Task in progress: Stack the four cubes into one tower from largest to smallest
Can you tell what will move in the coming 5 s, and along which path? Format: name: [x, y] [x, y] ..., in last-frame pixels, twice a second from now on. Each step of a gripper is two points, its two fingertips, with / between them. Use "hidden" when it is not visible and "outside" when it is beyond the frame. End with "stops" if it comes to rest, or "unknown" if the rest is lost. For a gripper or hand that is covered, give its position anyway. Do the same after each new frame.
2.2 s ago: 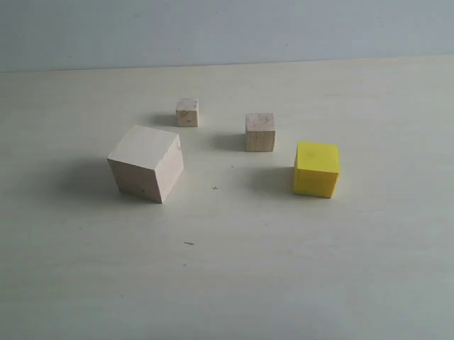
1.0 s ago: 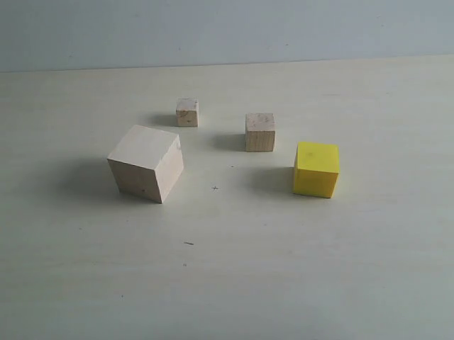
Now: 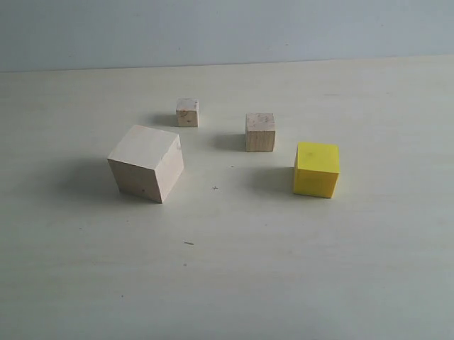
large pale wooden cube: [146, 163] [146, 163] [146, 163] [146, 163] [146, 163] [155, 167] [179, 175] [192, 179] stops
robot's left gripper: outside [22, 101]/[22, 100] [87, 103]/[93, 102] [105, 125]/[123, 122] [106, 128]/[106, 128] [133, 151]/[133, 151] [155, 159]/[155, 158] [163, 164]/[163, 164] [154, 208]/[155, 208] [206, 210]/[206, 210] [201, 204]/[201, 203]

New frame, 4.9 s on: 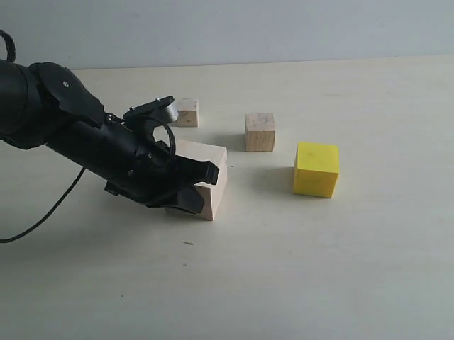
robot's left gripper: [201, 206]/[202, 206] [201, 197]/[201, 197] [203, 191]/[203, 191] [211, 197]/[211, 197] [213, 195]/[213, 195] [195, 89]/[196, 89] outside outside outside outside outside
robot's right gripper: outside outside outside outside outside outside outside outside [383, 79]/[383, 79] [375, 76]/[375, 76] [355, 80]/[355, 80]

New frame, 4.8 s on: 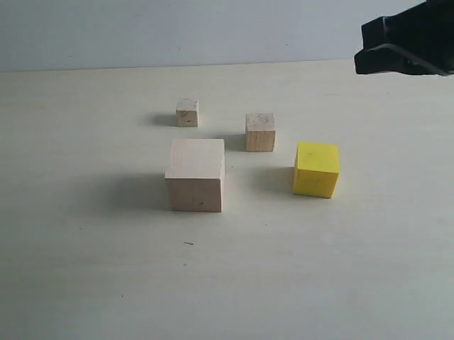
yellow cube: [316, 169] [316, 169] [316, 169] [316, 169] [316, 169] [317, 169] [308, 145] [267, 117] [221, 103] [200, 126] [195, 119]
robot's left gripper: outside outside outside [35, 1]/[35, 1] [35, 1]/[35, 1] [34, 2]/[35, 2] [34, 2]/[35, 2] [33, 4]/[33, 4] [33, 8]/[34, 8] [34, 12]/[35, 12] [34, 12]/[35, 13]
robot's right gripper: [358, 65]/[358, 65] [325, 100]/[325, 100] [292, 134]/[345, 133] [286, 143]/[337, 149] [292, 141]/[342, 148] [296, 164]/[338, 167] [288, 158]/[332, 159] [245, 98]/[290, 105] [188, 94]/[237, 101] [176, 119]/[225, 123] [164, 104]/[212, 111]

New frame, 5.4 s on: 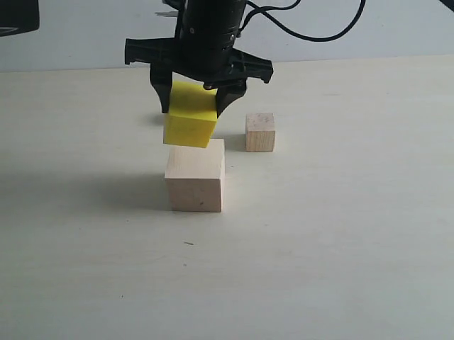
yellow cube: [190, 114] [190, 121] [191, 125] [192, 124] [192, 124] [192, 124] [191, 124] [188, 125] [186, 127] [188, 126] [195, 134]
robot's right gripper: [167, 107]/[214, 113] [168, 109]/[215, 115] [168, 117]/[214, 124] [170, 117]/[216, 123] [170, 117]/[216, 123] [170, 117]/[216, 123] [170, 117]/[216, 123] [165, 118]/[212, 125] [167, 118]/[213, 124] [166, 118]/[212, 123] [176, 137]/[222, 140]

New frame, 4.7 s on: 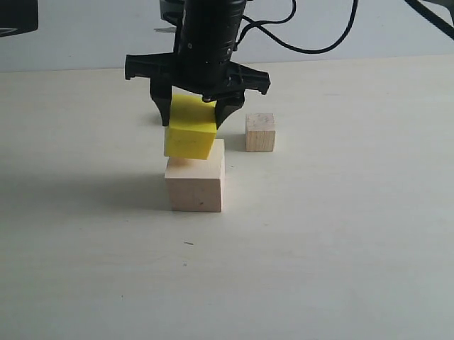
yellow cube: [190, 126] [198, 140] [190, 145] stops
robot's left gripper: [33, 13]/[34, 13] [33, 12]/[33, 13] [33, 13]/[34, 13] [33, 14]/[34, 14] [39, 69]/[40, 69] [99, 141]/[99, 141] [132, 143]/[132, 143] [153, 135]/[153, 135] [162, 128]/[163, 128] [165, 129]/[166, 129] [166, 130]/[166, 130]
robot's right gripper: [168, 121]/[214, 125] [177, 137]/[223, 141] [160, 142]/[218, 150] [162, 98]/[220, 105] [222, 61]/[223, 61] outside [351, 61]/[351, 61] [391, 128]/[392, 128] stops

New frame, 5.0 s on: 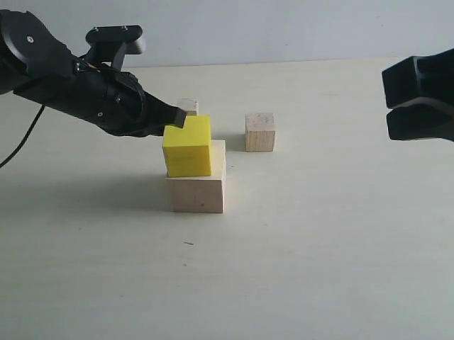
robot's left gripper: [166, 130]/[166, 130] [167, 129]/[168, 129] [167, 129]/[168, 129] [128, 83]/[128, 83] [69, 4]/[70, 4] outside outside [8, 3]/[8, 3] [12, 22]/[13, 22] [12, 24]/[13, 24] [12, 26]/[12, 26]
robot's right gripper: [393, 127]/[394, 127] [393, 127]/[394, 127] [393, 127]/[394, 127] [384, 73]/[385, 73] [323, 59]/[324, 59] [315, 66]/[315, 66] [273, 80]/[273, 80] [267, 84]/[271, 84] [244, 101]/[287, 100] [240, 123]/[282, 123] [238, 124]/[277, 125]

